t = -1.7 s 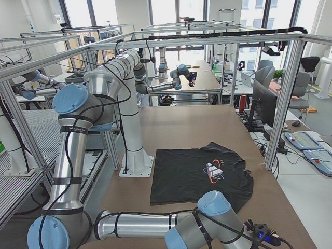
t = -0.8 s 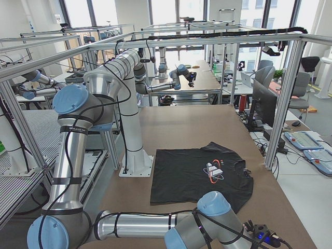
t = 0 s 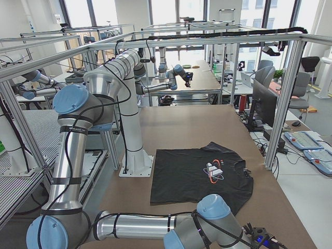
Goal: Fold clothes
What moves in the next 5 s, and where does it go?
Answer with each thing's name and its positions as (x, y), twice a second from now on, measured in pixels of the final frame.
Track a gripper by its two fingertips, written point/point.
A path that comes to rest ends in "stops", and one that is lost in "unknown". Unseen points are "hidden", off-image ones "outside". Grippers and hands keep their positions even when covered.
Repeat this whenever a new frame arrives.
right gripper: outside outside (246, 240)/(251, 238) (242, 234)/(246, 233) (237, 228)/(241, 227) (232, 222)/(236, 221) (229, 210)/(232, 209) (226, 198)/(228, 197) (223, 189)/(225, 189) (222, 186)/(224, 185) (221, 183)/(223, 182)

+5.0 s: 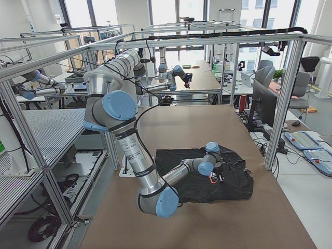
left gripper: (186, 88)/(190, 88) (192, 100)/(194, 99) (197, 111)/(198, 111) (201, 122)/(201, 121) (203, 131)/(204, 130) (210, 142)/(210, 140) (211, 143)/(211, 141) (212, 143)/(213, 142) (213, 142)/(214, 141) (214, 140)/(215, 140) (217, 143)/(218, 143)

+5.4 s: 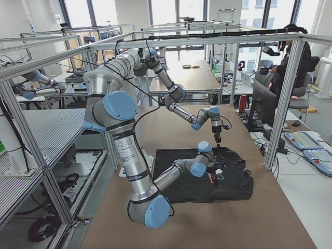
left gripper: (218, 147)/(219, 146) (217, 148)/(219, 147) (216, 149)/(218, 148) (211, 149)/(213, 148) (208, 148)/(211, 148) (209, 148)/(212, 147) (210, 148)/(213, 147) (207, 149)/(210, 148) (204, 149)/(207, 148) (198, 145)/(201, 144) (191, 144)/(194, 143)
right gripper: (216, 186)/(218, 186) (216, 187)/(218, 186) (215, 187)/(218, 186) (214, 187)/(217, 186) (213, 187)/(216, 186) (212, 187)/(214, 186) (211, 188)/(213, 186) (210, 188)/(213, 186) (210, 188)/(213, 186) (207, 188)/(210, 186) (194, 190)/(197, 188)

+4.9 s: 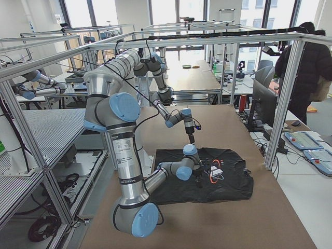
left gripper: (191, 144)/(195, 143) (188, 145)/(191, 144) (186, 147)/(188, 146) (186, 147)/(188, 146) (186, 147)/(188, 146) (176, 148)/(178, 147) (164, 149)/(166, 148) (161, 149)/(163, 148) (157, 150)/(159, 149) (157, 147)/(159, 146) (158, 144)/(160, 144)
right gripper: (199, 188)/(202, 187) (177, 194)/(180, 192) (156, 200)/(159, 198) (150, 205)/(152, 202) (151, 204)/(152, 202) (151, 199)/(152, 199) (150, 195)/(152, 195) (150, 195)/(152, 194) (150, 195)/(152, 194) (149, 191)/(151, 191) (148, 187)/(150, 187)

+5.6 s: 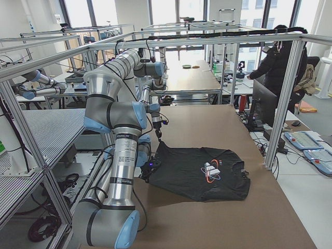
black printed T-shirt: (200, 173) (204, 173) (207, 174) (213, 174) (216, 175) (219, 175) (220, 175) stops
left gripper: (159, 141)/(161, 141) (168, 141)/(169, 140) (176, 140)/(177, 139) (191, 137)/(192, 137) (199, 133)/(200, 132) (206, 133)/(208, 133) (211, 135)/(213, 134) (214, 136)/(217, 135) (217, 138)/(220, 137) (219, 139)/(223, 138) (219, 138)/(224, 138)
right gripper: (147, 183)/(148, 183) (157, 183)/(158, 182) (166, 183)/(168, 182) (188, 183)/(189, 182) (210, 181)/(212, 181) (224, 183)/(226, 182) (233, 185)/(234, 185) (236, 186)/(238, 185) (238, 186)/(242, 185) (237, 188)/(241, 186) (216, 196)/(220, 195)

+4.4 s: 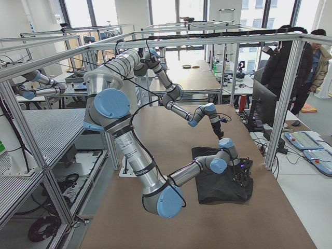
black printed T-shirt: (222, 175) (222, 175) (222, 175) (222, 175) (222, 175) (203, 175) (184, 177) (176, 178) stops
left gripper: (219, 139)/(223, 137) (219, 138)/(224, 138) (219, 137)/(224, 138) (219, 137)/(224, 139) (219, 137)/(224, 139) (219, 136)/(224, 138) (216, 136)/(221, 138) (208, 137)/(212, 139) (195, 141)/(199, 143) (190, 144)/(194, 146) (189, 147)/(192, 148)
right gripper: (241, 187)/(245, 185) (220, 195)/(224, 193) (200, 203)/(204, 201) (198, 203)/(200, 202) (196, 198)/(198, 197) (173, 183)/(175, 182) (161, 176)/(163, 175) (160, 173)/(163, 172) (168, 174)/(172, 172) (172, 174)/(176, 172) (173, 175)/(177, 173)

